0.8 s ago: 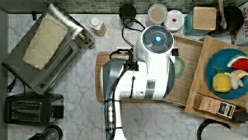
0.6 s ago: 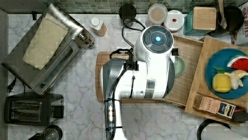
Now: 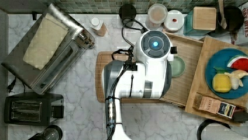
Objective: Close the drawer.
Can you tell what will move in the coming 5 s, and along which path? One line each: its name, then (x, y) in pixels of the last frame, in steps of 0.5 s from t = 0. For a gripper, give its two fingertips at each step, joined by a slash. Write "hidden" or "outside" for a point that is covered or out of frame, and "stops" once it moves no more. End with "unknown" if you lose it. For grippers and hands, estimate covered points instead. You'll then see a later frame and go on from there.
wooden drawer with black handle: (173, 69) (173, 69) (173, 69) (173, 69) (173, 69) (173, 69) (173, 69) (175, 69) (177, 70) (184, 72) (197, 75)
small green bowl: (175, 66) (175, 66) (175, 66) (175, 66) (175, 66) (175, 66) (175, 66) (176, 67) (179, 67) (185, 69) hidden
gripper: (142, 62)/(139, 59) (136, 62)/(133, 60) (128, 57)/(125, 56) (128, 55)/(125, 54) (131, 58)/(128, 57) (134, 58)/(131, 57) (134, 56)/(132, 55) (141, 58)/(138, 58) (145, 61)/(142, 60) (151, 63)/(148, 63) (167, 67)/(164, 67)

